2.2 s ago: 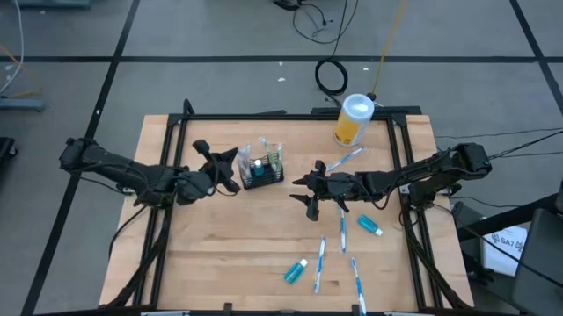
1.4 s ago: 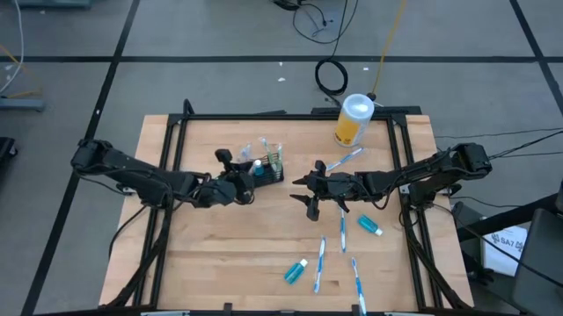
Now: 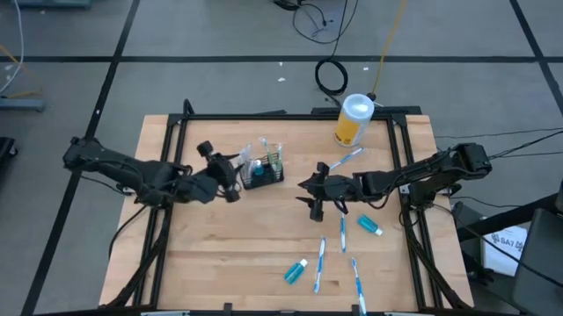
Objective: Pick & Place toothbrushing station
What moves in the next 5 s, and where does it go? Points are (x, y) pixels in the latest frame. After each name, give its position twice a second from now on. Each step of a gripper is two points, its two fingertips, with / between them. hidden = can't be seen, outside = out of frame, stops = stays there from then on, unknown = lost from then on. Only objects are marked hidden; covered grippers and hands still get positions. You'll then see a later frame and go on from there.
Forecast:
small teal mouthwash bottle: (369, 226) (369, 226) (369, 226) hidden hidden hidden hidden hidden (360, 224) (343, 221) (323, 214)
robot's left gripper: (240, 154)/(245, 163) (198, 136)/(205, 143) (200, 141)/(207, 148) (201, 143)/(208, 150) (202, 145)/(208, 152) (203, 146)/(209, 152) (203, 146)/(209, 152) (203, 146)/(209, 152) (203, 146)/(209, 152) (228, 164)/(233, 172) (254, 185)/(256, 195)
robot's right gripper: (296, 196)/(298, 185) (328, 172)/(334, 163) (333, 171)/(336, 161) (333, 167)/(337, 158) (348, 187)/(353, 178) (381, 227)/(389, 219) (379, 234)/(386, 226) (380, 232)/(384, 228) (373, 235)/(376, 231) (355, 231)/(357, 228) (326, 220)/(327, 215)

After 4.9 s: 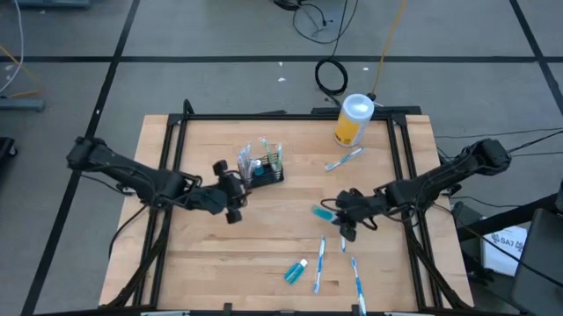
small teal mouthwash bottle: (325, 215) (318, 210) (311, 204) (304, 198) (304, 199) (304, 199) (303, 200) (303, 200) (301, 201) (289, 197) (264, 185)
robot's left gripper: (250, 182)/(252, 192) (272, 195)/(271, 204) (298, 196)/(292, 205) (308, 200)/(301, 206) (307, 199)/(298, 206) (307, 195)/(298, 201) (307, 195)/(300, 200) (305, 194)/(302, 197) (304, 193)/(301, 196) (293, 195)/(290, 198) (261, 170)/(262, 176)
robot's right gripper: (332, 223)/(333, 218) (311, 211)/(313, 207) (306, 211)/(308, 209) (307, 211)/(309, 209) (308, 211)/(309, 209) (307, 211)/(309, 209) (308, 212)/(309, 209) (308, 212)/(309, 209) (306, 209)/(309, 204) (308, 207)/(309, 200) (307, 205)/(305, 195)

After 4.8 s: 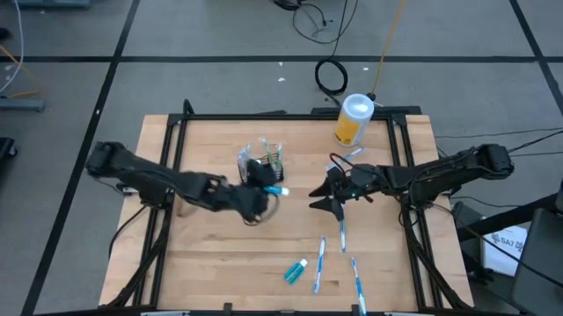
small teal mouthwash bottle: (275, 190) (247, 176) (248, 181) (248, 186) (248, 190) (248, 189) (248, 189) (247, 188) (246, 187) (247, 187) (252, 191)
robot's left gripper: (276, 183)/(275, 189) (252, 172)/(252, 179) (253, 187)/(253, 194) (253, 189)/(253, 195) (253, 189)/(253, 195) (253, 188)/(253, 195) (253, 187)/(254, 193) (252, 186)/(253, 192) (251, 184)/(252, 191) (252, 184)/(252, 190) (251, 178)/(253, 195)
robot's right gripper: (309, 206)/(309, 197) (295, 190)/(296, 177) (259, 200)/(257, 183) (253, 198)/(251, 179) (254, 199)/(252, 187) (254, 198)/(252, 186) (254, 197)/(252, 187) (248, 197)/(246, 184) (249, 195)/(248, 185) stops

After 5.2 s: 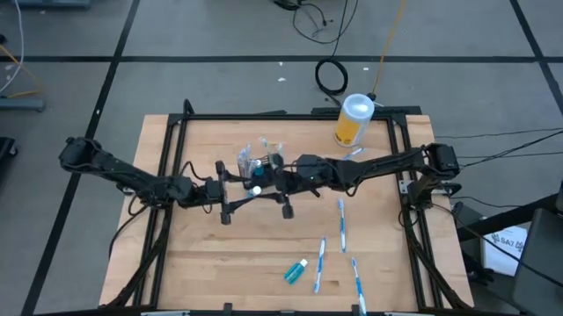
small teal mouthwash bottle: (253, 192) (264, 197) (271, 201) stops
robot's left gripper: (251, 180)/(254, 198) (255, 187)/(256, 202) (258, 187)/(258, 202) (273, 192)/(273, 207) (274, 193)/(273, 207) (270, 191)/(270, 205) (270, 193)/(269, 208) (268, 193)/(267, 208) (265, 194)/(262, 209) (263, 196)/(259, 211) (267, 201)/(263, 217)
robot's right gripper: (256, 196)/(255, 190) (265, 202)/(264, 196) (269, 203)/(268, 198) (272, 206)/(271, 200) (272, 206)/(271, 200) (273, 210)/(271, 204) (272, 207)/(271, 201) stops

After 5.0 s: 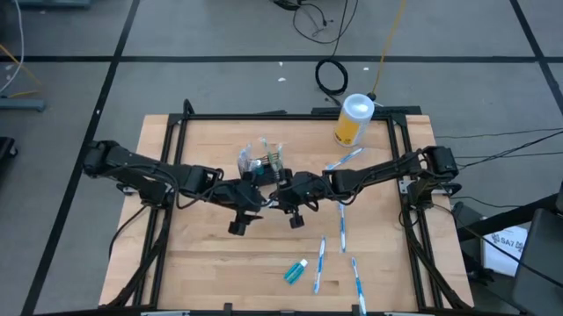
small teal mouthwash bottle: (273, 204) (272, 202) (272, 202) (272, 202) (272, 202) (271, 201) (267, 195) (262, 182) (258, 172) (256, 168) (253, 165)
robot's left gripper: (267, 201)/(263, 217) (270, 194)/(268, 210) (273, 191)/(271, 206) (272, 193)/(271, 206) (272, 196)/(271, 203) (271, 196)/(271, 202) (268, 192)/(268, 199) (260, 169)/(262, 176) (261, 169)/(263, 175) (259, 163)/(262, 168) (257, 159)/(261, 163)
robot's right gripper: (269, 206)/(268, 200) (267, 205)/(266, 199) (268, 205)/(267, 200) (269, 205)/(268, 200) (269, 205)/(268, 200) (268, 201)/(268, 196) (272, 205)/(271, 193) (291, 192)/(293, 181) stops

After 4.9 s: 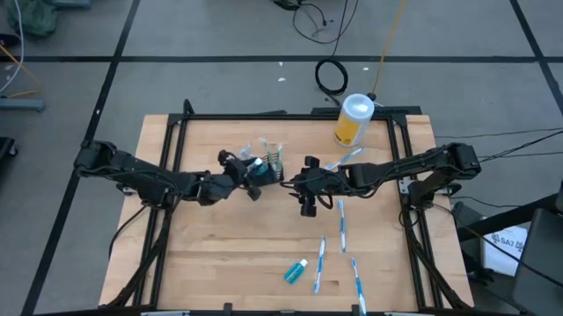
small teal mouthwash bottle: (253, 165) (251, 165) (255, 169) (258, 171) (260, 174) stops
robot's left gripper: (258, 159)/(262, 164) (255, 159)/(259, 164) (255, 165)/(259, 169) (255, 168)/(259, 172) (259, 169)/(262, 173) (259, 170)/(263, 174) (259, 169)/(263, 174) (258, 167)/(264, 175) (258, 166)/(264, 175) (251, 173)/(255, 184) (249, 173)/(252, 184)
robot's right gripper: (289, 193)/(291, 181) (289, 193)/(291, 181) (289, 193)/(291, 181) (289, 193)/(291, 181) (289, 193)/(290, 181) (289, 192)/(290, 181) (289, 192)/(290, 181) (289, 192)/(290, 181) (289, 192)/(290, 181) (315, 188)/(317, 177) (331, 170)/(333, 160)

